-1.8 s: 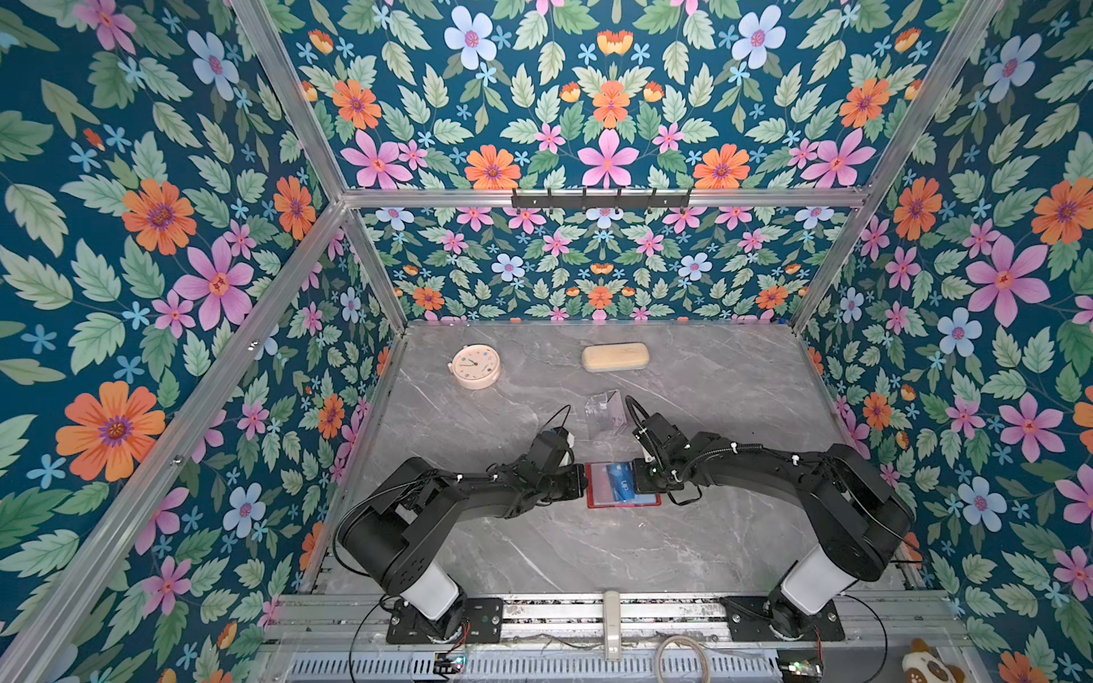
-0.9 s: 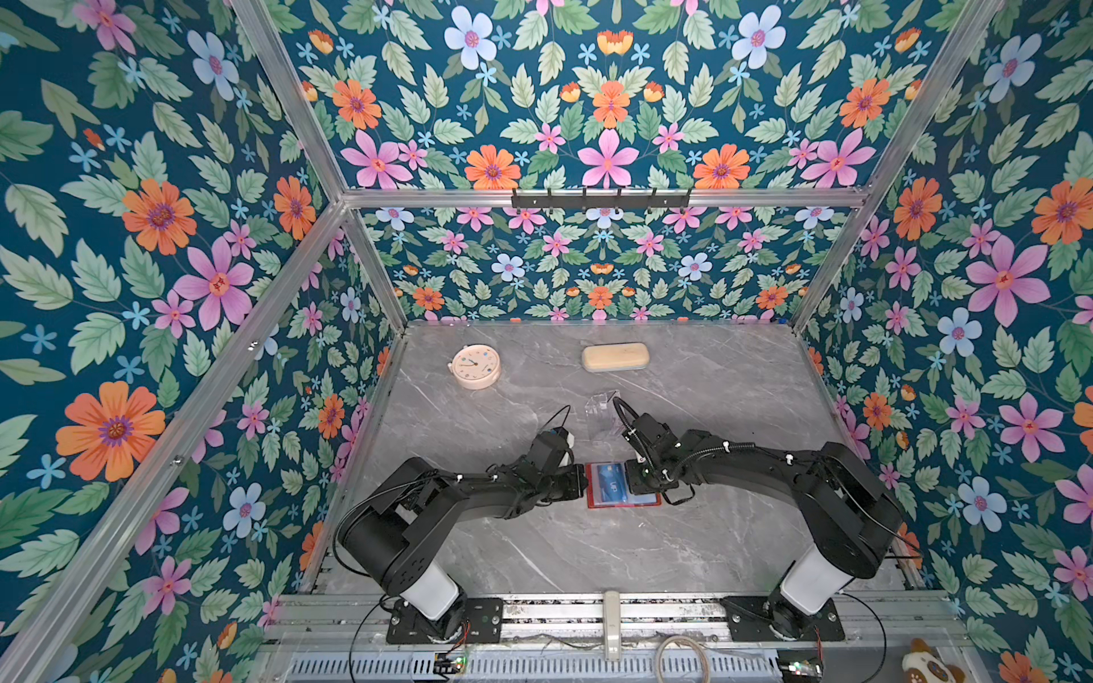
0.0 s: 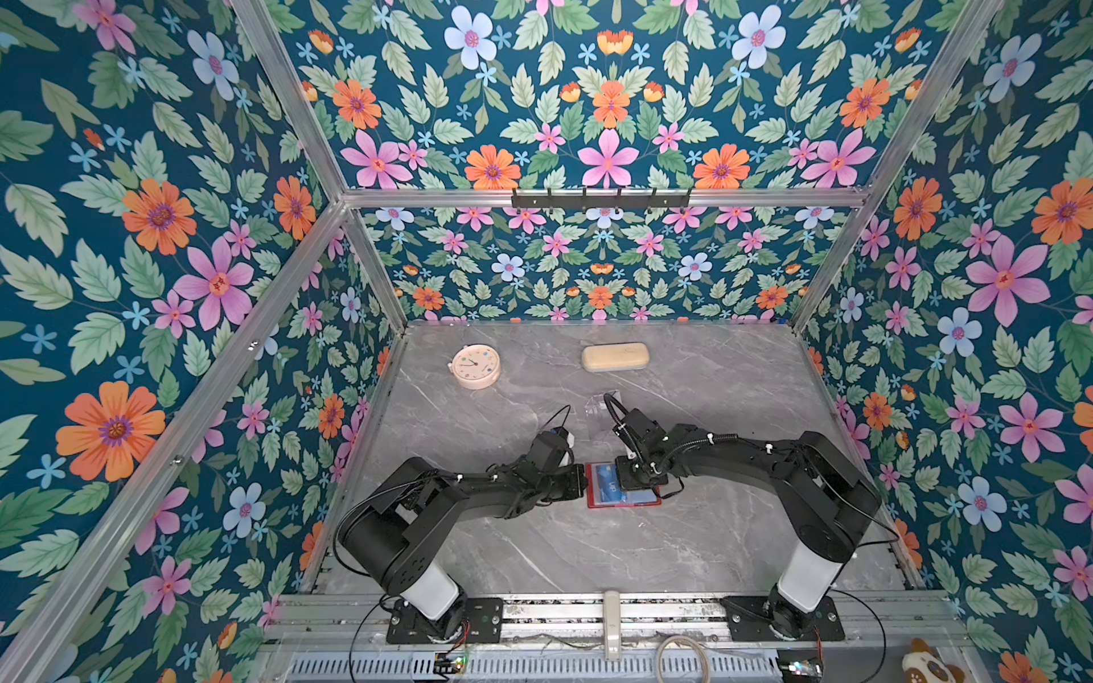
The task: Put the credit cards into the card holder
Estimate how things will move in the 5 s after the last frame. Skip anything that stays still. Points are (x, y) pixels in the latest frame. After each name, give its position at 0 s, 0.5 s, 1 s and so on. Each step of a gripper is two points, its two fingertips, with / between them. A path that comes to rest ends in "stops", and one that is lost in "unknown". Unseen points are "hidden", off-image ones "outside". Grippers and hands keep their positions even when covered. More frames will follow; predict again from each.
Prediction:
robot's left gripper: (586, 484)/(586, 484) (586, 484)/(586, 484) (584, 484)/(584, 483) (580, 474)/(594, 473) (614, 472)/(627, 473) (619, 477)/(630, 478) (625, 479)/(626, 479) (623, 476)/(623, 476) (622, 477)/(622, 477) (605, 468)/(618, 468) (591, 466)/(601, 467)
robot's right gripper: (624, 482)/(628, 482) (619, 483)/(627, 482) (627, 480)/(635, 479) (652, 490)/(659, 491) (648, 490)/(655, 491) (645, 489)/(652, 489) (645, 488)/(651, 489) (652, 483)/(654, 484) (641, 483)/(645, 483) (621, 479)/(629, 480) (607, 482)/(612, 482)

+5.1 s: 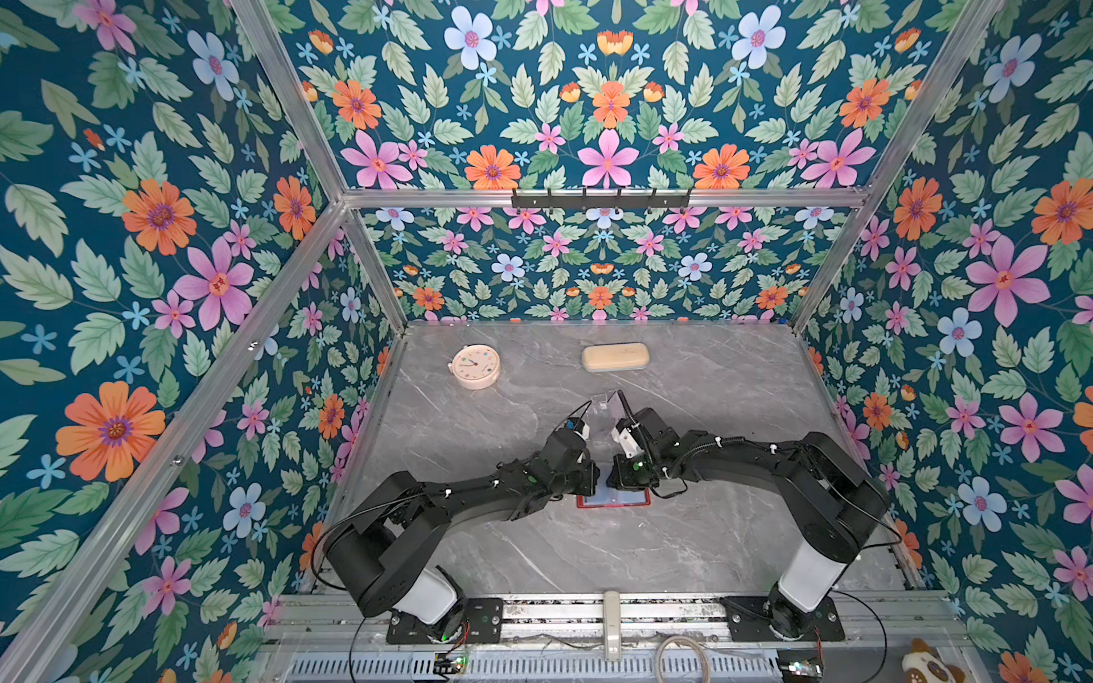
robot's left gripper: (592, 473)/(599, 473) (592, 480)/(600, 481) (587, 446)/(599, 446) (577, 415)/(592, 414) stops
robot's right gripper: (607, 483)/(610, 484) (606, 479)/(610, 479) (625, 452)/(633, 452) (626, 424)/(638, 424) (618, 407)/(631, 407) stops

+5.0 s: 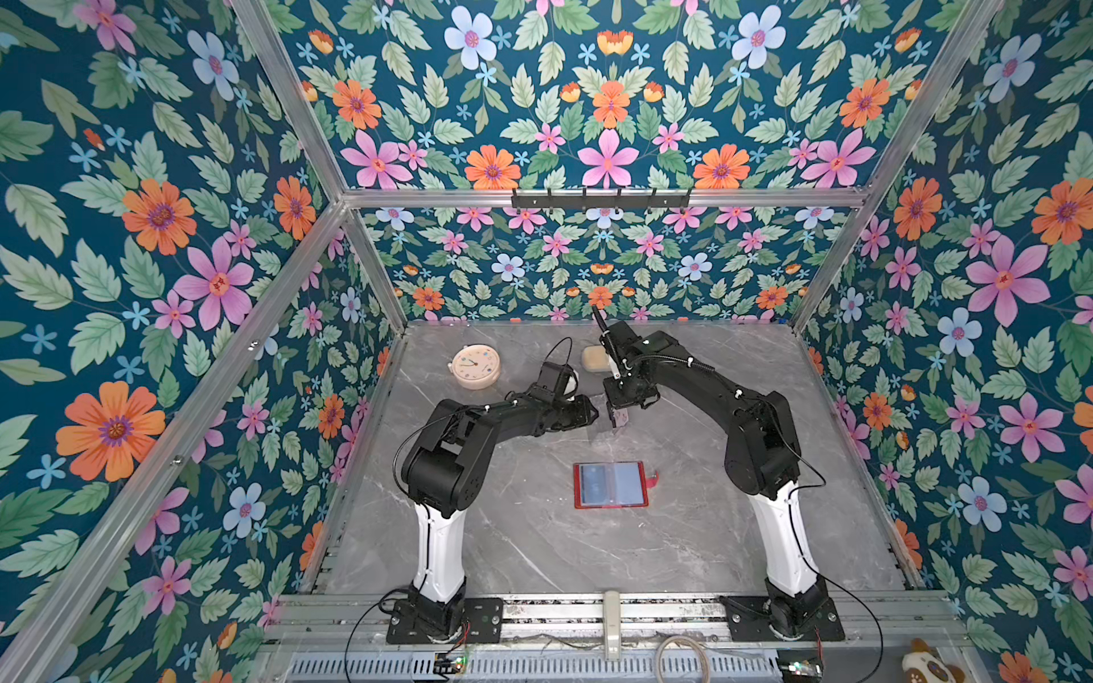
pink patterned credit card: (620, 412) (627, 411) (635, 410) (632, 440) (629, 470) (623, 478) stops
robot's left gripper: (584, 418)/(596, 415) (583, 416)/(599, 412) (573, 417)/(592, 415) (563, 460)/(583, 460) (570, 480)/(583, 479) (572, 485)/(579, 484) stops
robot's right gripper: (620, 403)/(625, 401) (623, 398)/(623, 398) (638, 416)/(638, 416) (641, 461)/(642, 461) (629, 473)/(630, 473) (621, 474)/(622, 474) stops

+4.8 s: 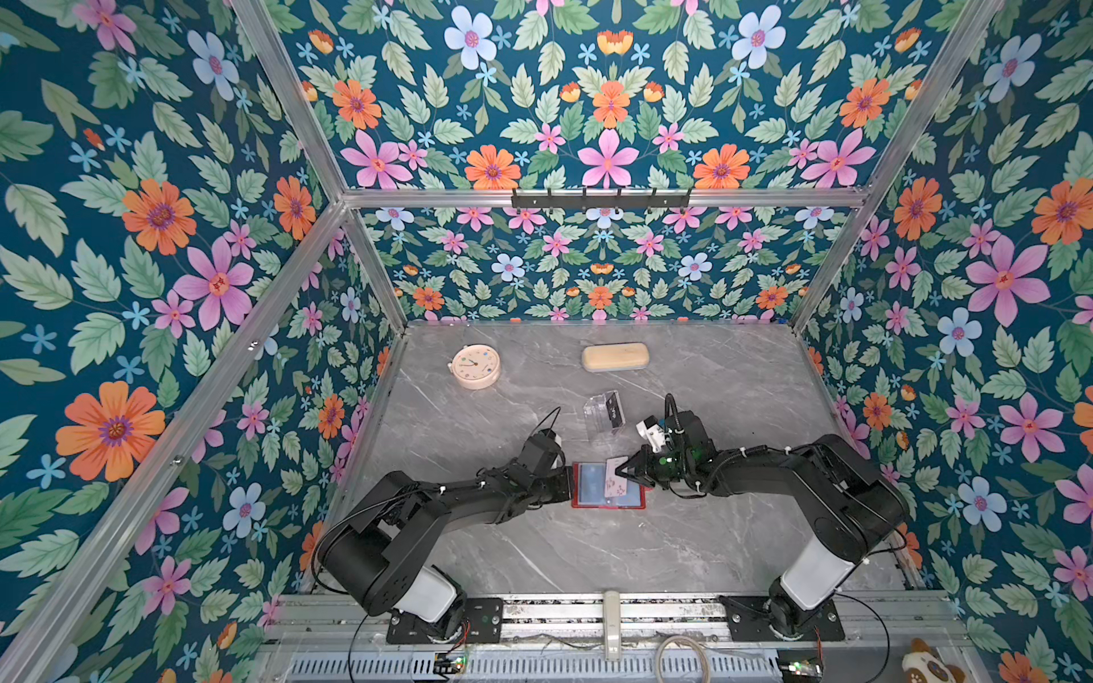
robot's left gripper: (572, 486)/(572, 486) (572, 486)/(572, 486) (573, 485)/(573, 485) (573, 484)/(573, 484) (573, 486)/(573, 486) (576, 491)/(576, 491) (578, 493)/(578, 493) (580, 487)/(580, 487) (594, 485)/(594, 485) stops
robot's right gripper: (616, 472)/(616, 472) (616, 474)/(616, 474) (613, 477)/(613, 477) (610, 478)/(613, 480) (606, 475)/(617, 480) (603, 477)/(618, 480) (606, 477)/(629, 480) (612, 478)/(636, 480) (612, 478)/(636, 481) (612, 478)/(637, 480) (625, 479)/(652, 480)

